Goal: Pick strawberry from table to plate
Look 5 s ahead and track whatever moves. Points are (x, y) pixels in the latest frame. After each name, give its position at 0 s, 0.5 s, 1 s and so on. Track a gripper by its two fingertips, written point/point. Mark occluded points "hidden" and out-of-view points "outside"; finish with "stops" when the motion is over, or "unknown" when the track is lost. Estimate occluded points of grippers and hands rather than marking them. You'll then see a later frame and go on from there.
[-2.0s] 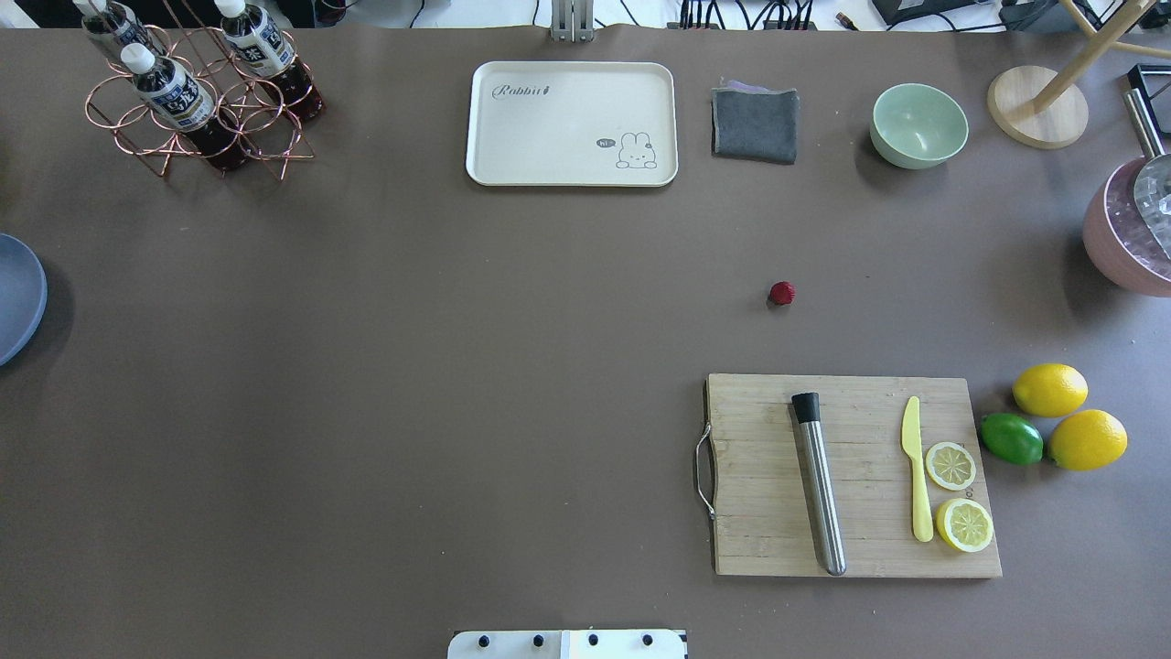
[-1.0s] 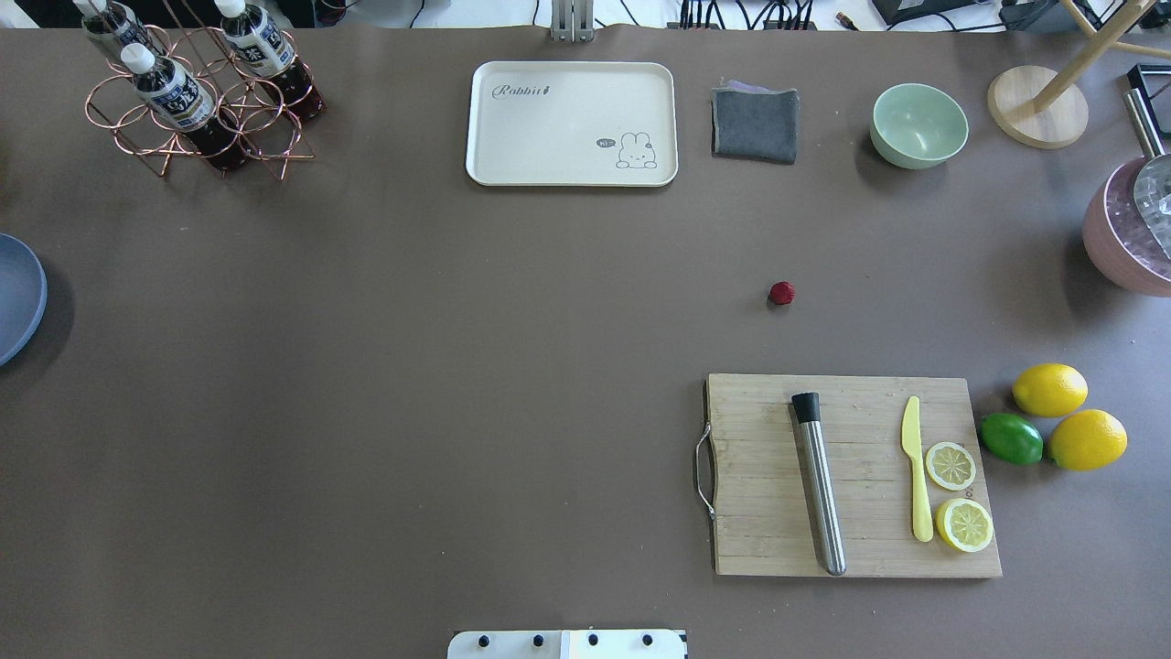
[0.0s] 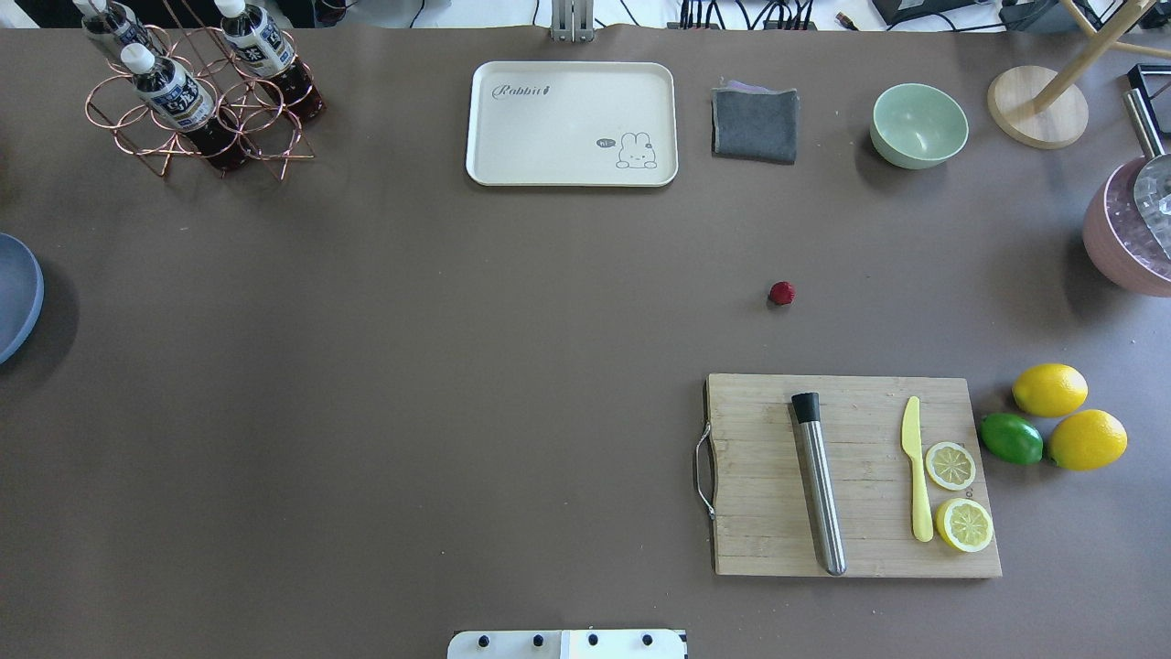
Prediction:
blue plate: (11, 297) (40, 281) (81, 261) (122, 246) (286, 271) (425, 301) (482, 329) (503, 349) (511, 362) (524, 381) (551, 409)
robot's left gripper: outside outside outside (52, 254)/(55, 253) (206, 279)/(209, 278) (346, 316)/(349, 315) (396, 346)/(399, 345) (417, 367)/(420, 366) (427, 380)/(430, 379) (437, 401)/(440, 400) (470, 425)/(473, 424)
robot's right gripper: outside outside outside (1161, 248)/outside (980, 268)/(1045, 267) (830, 283)/(896, 280) (761, 290)/(823, 285) (759, 295)/(814, 290) (757, 292)/(799, 289) (762, 289)/(783, 287) (753, 272)/(774, 271)

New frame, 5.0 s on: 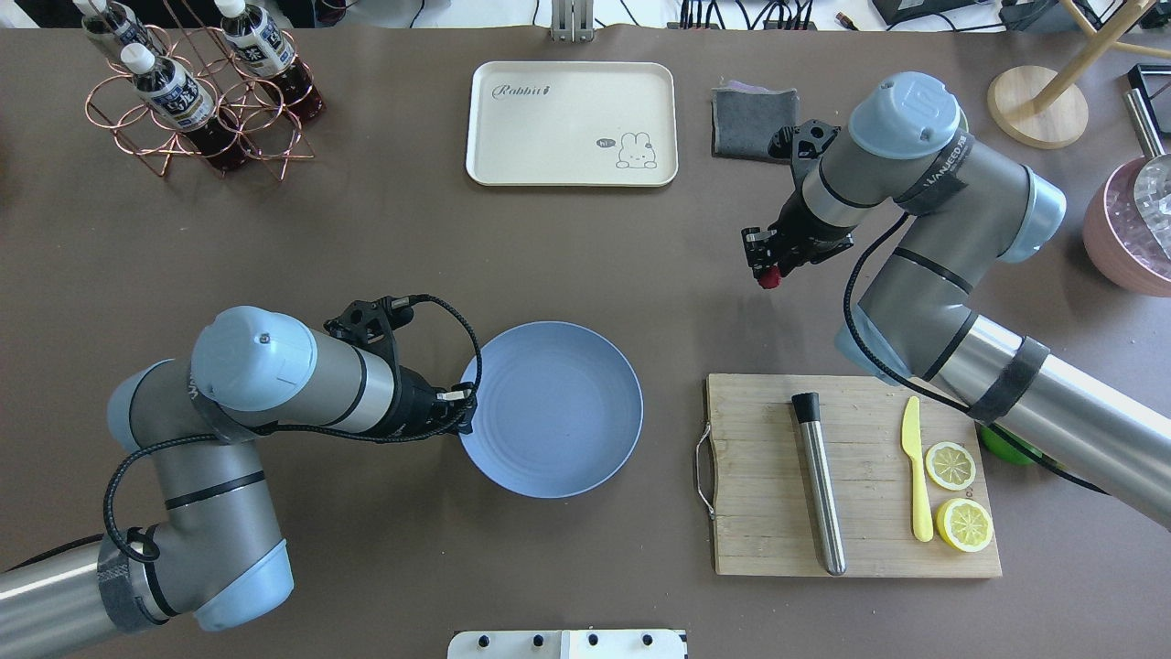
red strawberry: (768, 276) (738, 284) (698, 310) (634, 377) (573, 443) stops
robot's left gripper: (467, 423)/(470, 422) (485, 434)/(490, 432) (450, 413)/(498, 395) (325, 319)/(381, 301) (213, 289)/(273, 277) (198, 291)/(258, 279) (196, 293)/(256, 281) (195, 292)/(256, 280) (114, 251)/(179, 248) outside outside
robot's right gripper: (755, 273)/(776, 272) (728, 269)/(750, 269) (689, 296)/(711, 298) (610, 374)/(634, 377) (558, 435)/(583, 436) (551, 433)/(575, 434) (554, 431)/(580, 432) (537, 410)/(604, 414) (680, 295)/(754, 299) (999, 230)/(1066, 221) outside

